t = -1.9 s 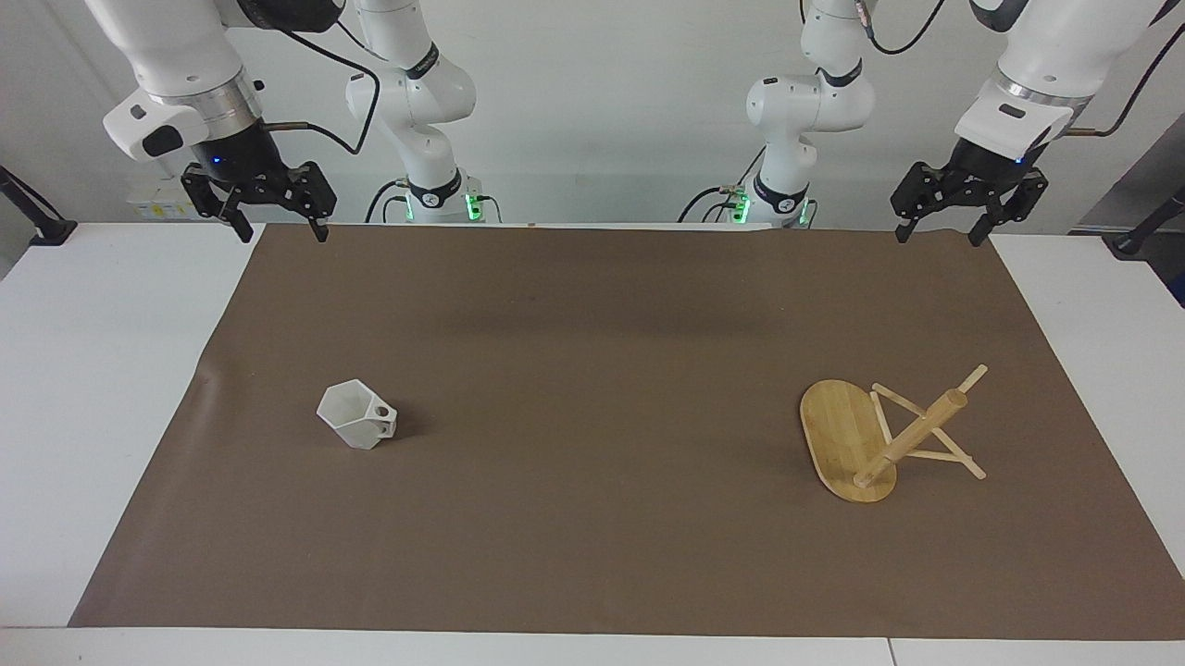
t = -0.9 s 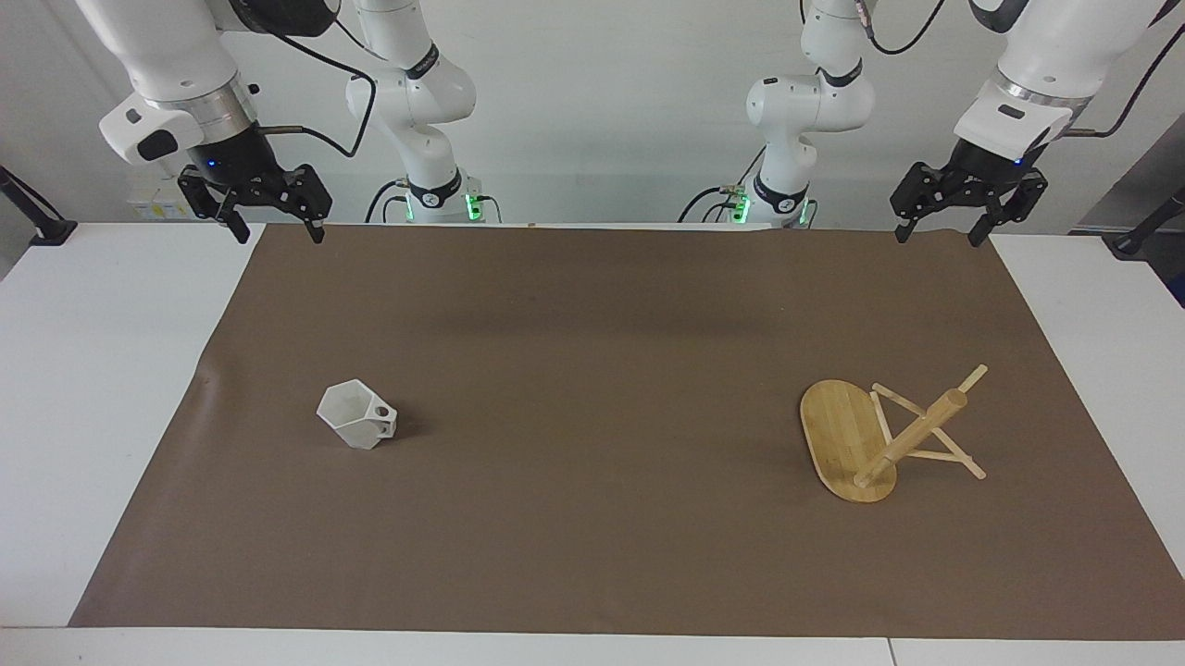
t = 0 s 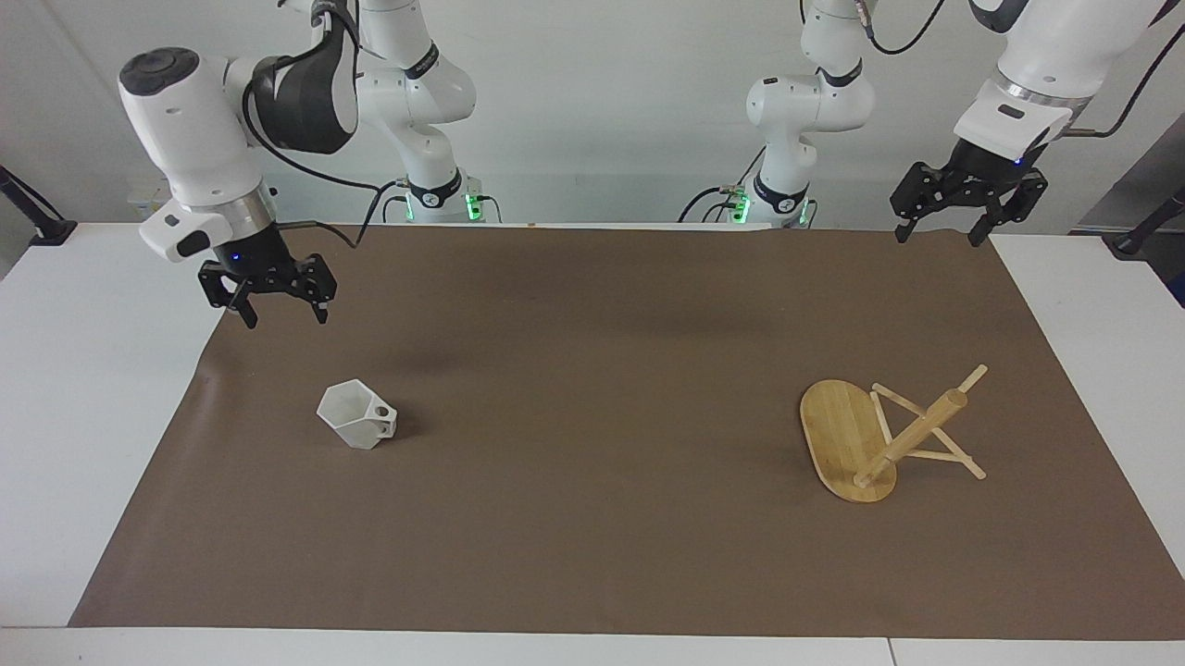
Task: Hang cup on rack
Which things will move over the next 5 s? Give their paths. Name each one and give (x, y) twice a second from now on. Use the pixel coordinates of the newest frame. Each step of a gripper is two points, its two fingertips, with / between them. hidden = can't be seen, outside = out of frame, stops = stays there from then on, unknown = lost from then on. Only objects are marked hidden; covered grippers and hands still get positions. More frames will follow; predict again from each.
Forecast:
white faceted cup: (357, 414) (357, 414) (357, 414) (357, 414) (361, 411) (387, 394) (485, 314) (593, 256) (670, 244) (696, 246) (696, 252)
robot's left gripper: (904, 237)/(973, 239) (904, 237)/(973, 239) (904, 237)/(973, 239) (904, 237)/(973, 239) (904, 237)/(973, 240) (912, 238)/(981, 239) (900, 243)/(968, 250) (855, 264)/(921, 287) (841, 269)/(903, 306) (775, 237)/(813, 283) (722, 236)/(753, 278)
robot's right gripper: (256, 323)/(321, 319) (276, 404)/(336, 401) (290, 419)/(346, 416) (319, 417)/(342, 416) (329, 417)/(331, 417) (358, 401)/(360, 401) (458, 331)/(460, 330) (567, 281)/(569, 280) (641, 269)/(643, 267) (670, 270)/(672, 268) (668, 275)/(670, 273)

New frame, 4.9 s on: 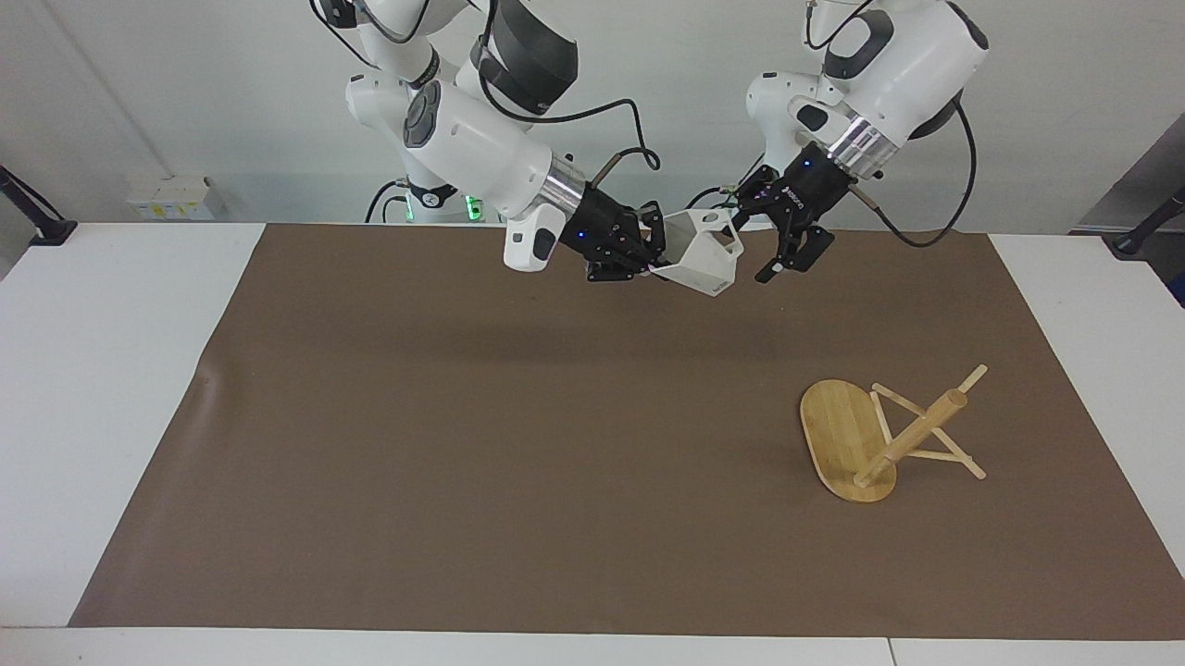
white faceted cup: (696, 252) (694, 252) (692, 254) (689, 256) (685, 258) (682, 259) (693, 269) (730, 307) (773, 360) (810, 390) (829, 405)
robot's left gripper: (728, 236)/(760, 279) (709, 233)/(742, 275) (689, 252)/(727, 293) (688, 262)/(718, 294) (686, 264)/(715, 295) (683, 263)/(710, 293) (694, 268)/(724, 298) (734, 295)/(771, 324) (769, 344)/(810, 368) (791, 369)/(836, 390) (807, 381)/(852, 399)
robot's right gripper: (668, 274)/(670, 273) (668, 275)/(670, 274) (667, 276)/(669, 275) (663, 278)/(665, 277) (661, 280)/(665, 277) (639, 293)/(681, 260) (616, 297)/(665, 259) (459, 297)/(513, 272) (338, 315)/(403, 310) (230, 317)/(294, 321) (185, 286)/(249, 289)

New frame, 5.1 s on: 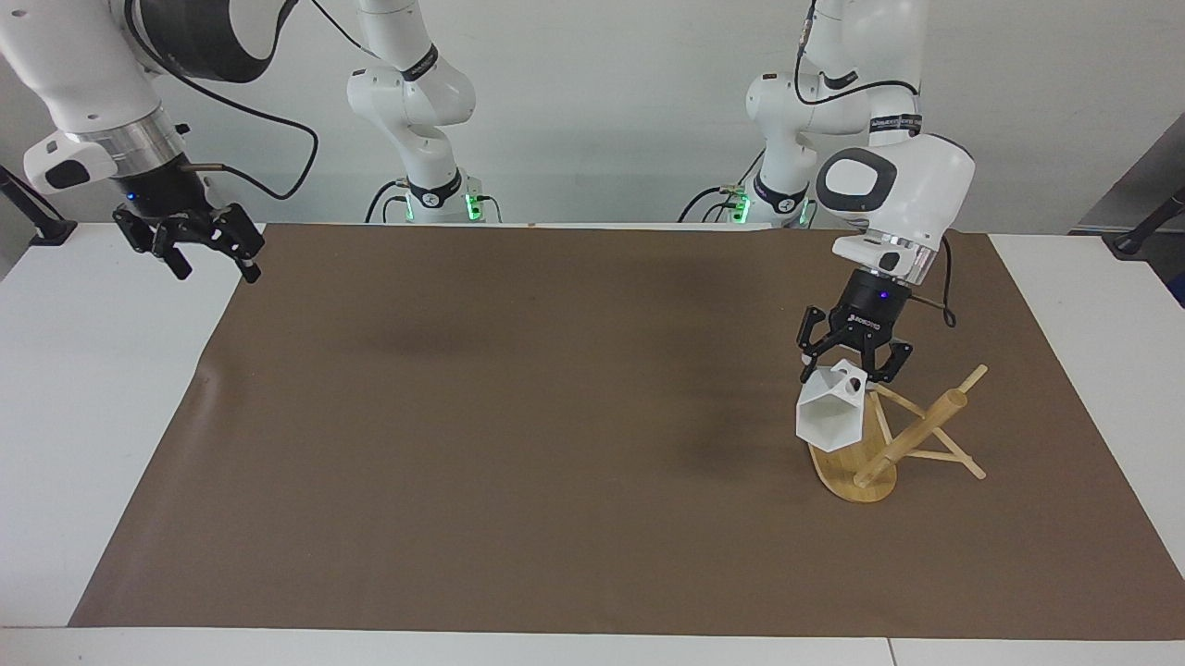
white faceted cup: (831, 407) (852, 414) (865, 419) (871, 421) (880, 424) stops
robot's left gripper: (808, 384)/(852, 401) (827, 393)/(872, 409) (831, 396)/(874, 411) (837, 398)/(875, 409) (840, 399)/(874, 408) (840, 396)/(881, 406) (849, 388)/(896, 401) (870, 350)/(924, 362) (900, 276)/(964, 284) (909, 242)/(978, 250) (908, 233)/(977, 239)
robot's right gripper: (188, 275)/(253, 278) (216, 254)/(278, 256) (232, 260)/(297, 259) (235, 260)/(300, 259) (249, 247)/(316, 245) (247, 249)/(313, 248) (242, 250)/(307, 249) (241, 250)/(306, 249) (231, 249)/(296, 249) stops

